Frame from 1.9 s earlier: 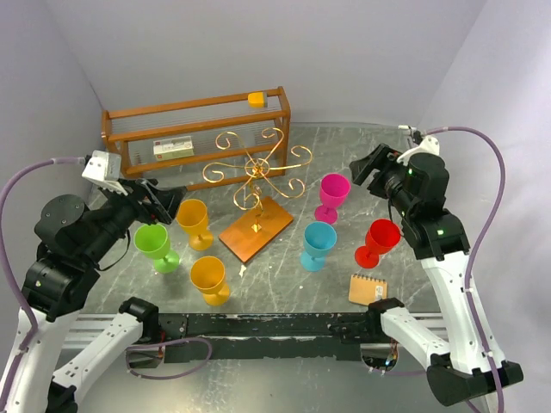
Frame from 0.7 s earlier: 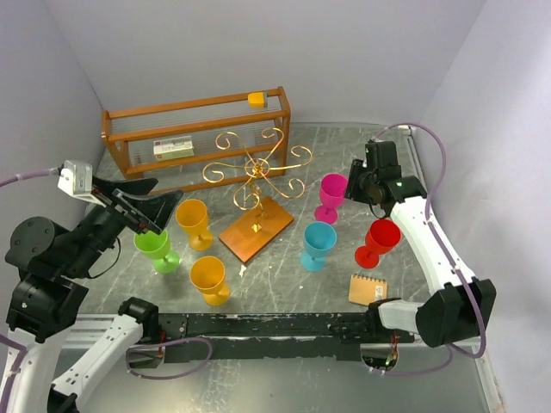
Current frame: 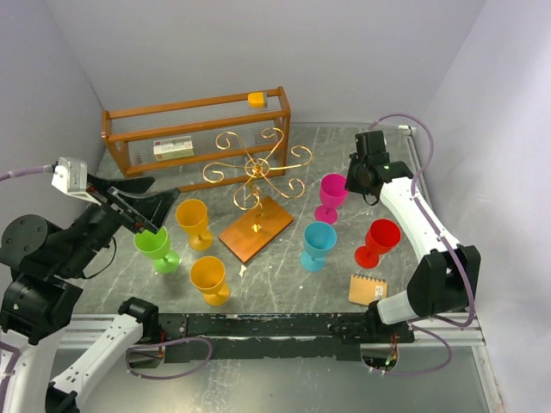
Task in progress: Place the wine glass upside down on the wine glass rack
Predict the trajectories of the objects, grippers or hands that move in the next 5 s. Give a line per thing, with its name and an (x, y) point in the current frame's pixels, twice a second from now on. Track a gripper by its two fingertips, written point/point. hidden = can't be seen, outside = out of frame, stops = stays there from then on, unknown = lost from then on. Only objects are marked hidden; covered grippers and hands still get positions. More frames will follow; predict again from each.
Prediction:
pink wine glass: (331, 196) (332, 194) (351, 163) (371, 149) (361, 135) (344, 141) (335, 142) (328, 143) (321, 143) (321, 149) (325, 154)
left gripper: (180, 189)/(155, 179) (188, 188)/(163, 176) (201, 186)/(186, 168) (231, 162)/(231, 150) (311, 155)/(308, 149) (318, 127)/(318, 121) (319, 124)/(315, 119) (317, 121)/(312, 117) (310, 122)/(306, 117) (315, 131)/(312, 125) (317, 142)/(315, 134)
right gripper: (346, 187)/(351, 185) (345, 186)/(349, 185) (372, 170)/(373, 173) (395, 161)/(398, 161) (386, 153)/(390, 152) (371, 156)/(375, 154) (360, 164)/(365, 161) (352, 170)/(357, 167) (355, 179)/(369, 175) (361, 158)/(378, 155) (348, 146)/(360, 142)

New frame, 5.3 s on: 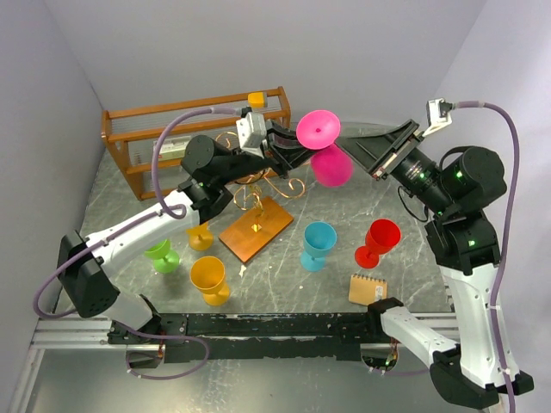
pink wine glass: (328, 156) (330, 162) (332, 168) (341, 157) (337, 153) (321, 147) (303, 148) (294, 157) (297, 164) (307, 167) (307, 166)
left gripper: (317, 150)/(315, 140) (320, 156)/(319, 147) (324, 163)/(322, 153) (317, 170)/(304, 141) (258, 168)/(232, 139) (206, 176)/(172, 153) (194, 182)/(158, 162) stops
right gripper: (335, 141)/(342, 138) (336, 146)/(341, 142) (337, 151)/(341, 147) (344, 144)/(348, 140) (336, 138)/(340, 135) (315, 133)/(318, 130) (296, 137)/(298, 133) (288, 145)/(291, 142) (292, 152)/(295, 149) (301, 155)/(304, 152) (302, 152)/(305, 149)

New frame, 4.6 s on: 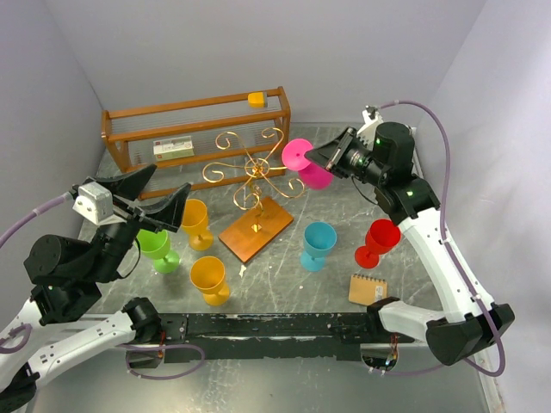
pink wine glass: (311, 168) (306, 166) (301, 166) (294, 174) stops
blue wine glass: (318, 244) (318, 244) (318, 244) (318, 244) (318, 244) (318, 244) (318, 244) (320, 240) (331, 207) (350, 172) (358, 149)
left gripper: (191, 183)/(157, 165) (192, 182)/(158, 164) (195, 182)/(160, 164) (203, 183)/(167, 165) (207, 185)/(172, 165) (209, 186)/(175, 166) (208, 187)/(175, 167) (211, 187)/(179, 168) (223, 186)/(192, 165) (255, 183)/(233, 163) (284, 173)/(276, 159)
right gripper: (304, 156)/(307, 152) (301, 151)/(304, 147) (298, 145)/(303, 141) (297, 141)/(307, 138) (319, 170)/(330, 169) (335, 214)/(346, 212) (332, 237)/(340, 233) (335, 237)/(339, 234) (347, 210)/(349, 212) (370, 183)/(373, 184) (382, 165)/(386, 163)

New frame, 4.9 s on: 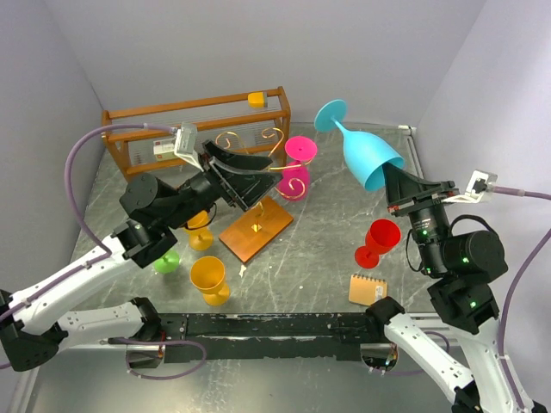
blue wine glass: (361, 149) (341, 150) (313, 155) (304, 161) (294, 164) (253, 164) (201, 177) (186, 201) (191, 207) stops
left gripper: (282, 176)/(273, 160) (298, 155)/(294, 151) (293, 146)/(287, 140) (287, 143)/(282, 138) (280, 140)/(275, 135) (240, 141)/(236, 136) (194, 158)/(188, 152) (184, 189)/(178, 184) (189, 198)/(183, 194) (194, 201)/(185, 197) (193, 207)/(179, 200)
right gripper: (383, 164)/(387, 163) (372, 169)/(377, 166) (346, 171)/(352, 167) (338, 179)/(343, 172) (328, 186)/(336, 172) (309, 181)/(320, 165) (286, 169)/(298, 156) (229, 175)/(239, 168) (214, 171)/(222, 166) (201, 181)/(206, 177) (198, 188)/(201, 185)

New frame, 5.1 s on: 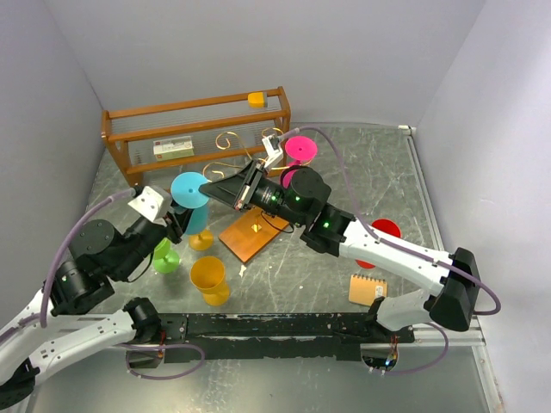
blue wine glass: (193, 208) (194, 204) (195, 202) (195, 206) (194, 209) (191, 209) (200, 205) (213, 196) (217, 186) (211, 180) (205, 182)
left gripper: (193, 210)/(176, 201) (188, 208)/(175, 202) (183, 205)/(174, 201) (183, 200)/(177, 197) (187, 199)/(183, 195) (192, 196)/(188, 193) (202, 189)/(198, 185) (214, 178)/(210, 173) (220, 166)/(216, 162) (214, 161)/(211, 158) (209, 163)/(205, 160)
right gripper: (199, 189)/(201, 186) (199, 192)/(201, 188) (199, 195)/(202, 191) (200, 200)/(203, 196) (201, 204)/(205, 199) (210, 201)/(216, 196) (232, 197)/(239, 192) (245, 192)/(254, 188) (259, 188)/(269, 185) (263, 187)/(274, 185) (263, 188)/(274, 185)

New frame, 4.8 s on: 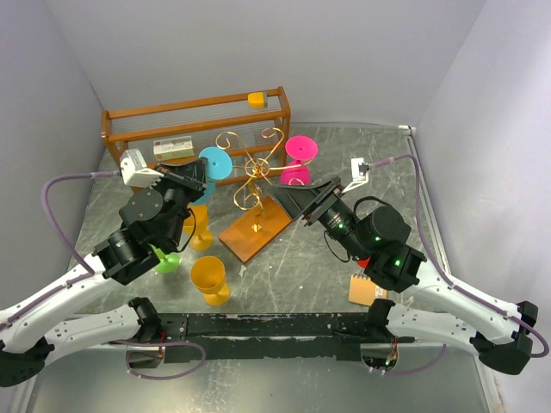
blue wine glass: (204, 180) (207, 186) (210, 192) (216, 195) (221, 195) (222, 197) stops
red wine glass: (379, 241) (379, 241) (379, 241) (379, 241) (379, 241) (379, 241) (379, 241) (379, 241) (379, 241) (378, 238) (383, 217)
left gripper: (208, 161)/(204, 157) (211, 168)/(207, 164) (214, 174)/(211, 170) (219, 180)/(211, 176) (221, 185)/(204, 181) (215, 191)/(194, 184) (209, 196)/(183, 187) (206, 194)/(180, 185) (205, 195)/(179, 184) (208, 199)/(183, 184) (235, 203)/(217, 183)
right gripper: (263, 188)/(274, 185) (263, 189)/(274, 186) (263, 190)/(273, 187) (263, 190)/(273, 188) (277, 193)/(288, 190) (315, 199)/(326, 196) (353, 206)/(365, 203) (368, 210)/(380, 208) (378, 220)/(388, 218) (385, 225)/(390, 223) (392, 207)/(396, 207)

